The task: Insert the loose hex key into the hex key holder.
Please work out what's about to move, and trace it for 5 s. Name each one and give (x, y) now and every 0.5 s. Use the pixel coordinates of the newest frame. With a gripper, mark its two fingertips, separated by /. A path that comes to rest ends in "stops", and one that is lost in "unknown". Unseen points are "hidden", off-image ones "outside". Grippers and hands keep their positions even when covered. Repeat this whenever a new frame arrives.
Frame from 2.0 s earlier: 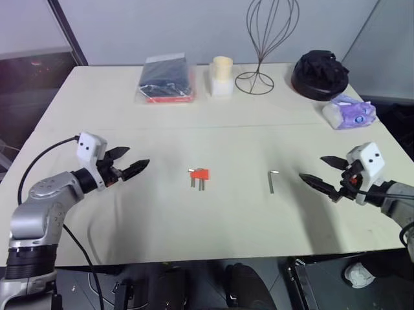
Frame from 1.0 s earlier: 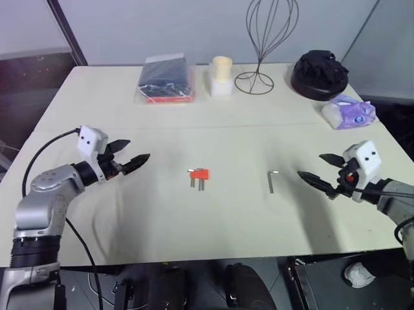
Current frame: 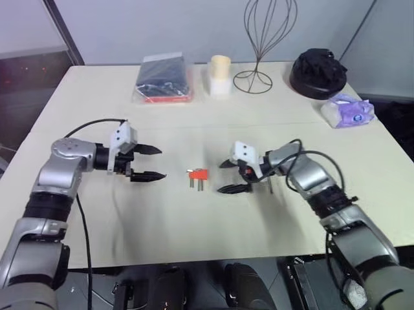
orange hex key holder: (199, 176) (196, 176) (193, 177) (195, 175) (197, 134) (194, 115) (193, 112) (192, 112) (195, 112) (190, 123) (188, 143)
left gripper: (162, 152)/(166, 175) (158, 158)/(164, 182) (155, 156)/(164, 179) (155, 150)/(164, 173) (166, 110)/(179, 125) (181, 111)/(191, 122) (190, 110)/(200, 120) (194, 110)/(202, 117) (198, 112)/(202, 116) (194, 124)/(197, 127) (192, 143)/(195, 147)
right gripper: (219, 167)/(217, 191) (208, 161)/(205, 183) (201, 167)/(199, 181) (202, 167)/(201, 178) (204, 138)/(203, 127) (202, 121)/(201, 107) (202, 117)/(200, 103) (202, 117)/(199, 102) (203, 117)/(201, 103) (229, 131)/(220, 123) (269, 138)/(249, 156)

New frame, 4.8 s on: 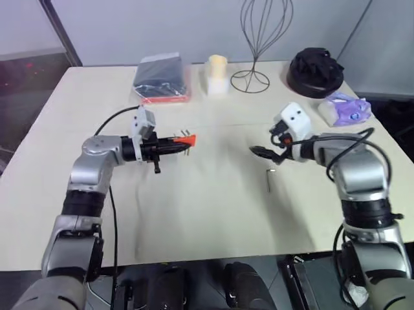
orange hex key holder: (185, 141) (194, 145) (198, 146) (195, 139) (198, 115) (210, 109) (209, 107) (208, 105) (207, 111) (205, 112) (204, 108)
silver hex key: (268, 180) (270, 180) (271, 179) (260, 145) (234, 78) (217, 74) (216, 76) (215, 78) stops
left gripper: (189, 141)/(191, 145) (197, 145)/(200, 149) (201, 147)/(204, 151) (199, 139)/(202, 143) (202, 116)/(205, 118) (215, 110)/(217, 112) (213, 108)/(216, 111) (211, 106)/(214, 109) (210, 112)/(213, 114) (209, 112)/(212, 115) (208, 109)/(210, 112)
right gripper: (269, 131)/(249, 148) (268, 148)/(250, 168) (267, 163)/(255, 178) (255, 134)/(251, 138) (234, 63)/(232, 65) (217, 58)/(214, 60) (216, 61)/(214, 63) (216, 64)/(213, 66) stops

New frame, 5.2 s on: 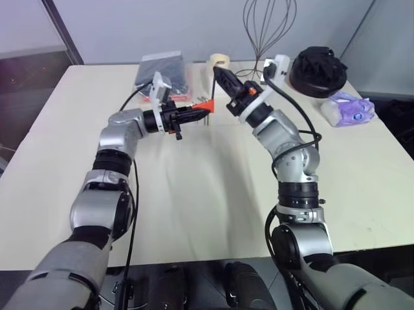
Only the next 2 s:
orange hex key holder: (204, 108) (205, 108) (204, 107) (193, 121) (179, 139)
silver hex key: (214, 80) (215, 83) (213, 86) (201, 109) (185, 138)
left gripper: (208, 109)/(210, 112) (210, 110)/(212, 112) (208, 108)/(211, 111) (197, 123)/(199, 125) (183, 140)/(185, 143)
right gripper: (215, 67)/(213, 68) (216, 70)/(213, 72) (213, 75)/(210, 77) (227, 97)/(221, 107) (245, 125)/(234, 144)

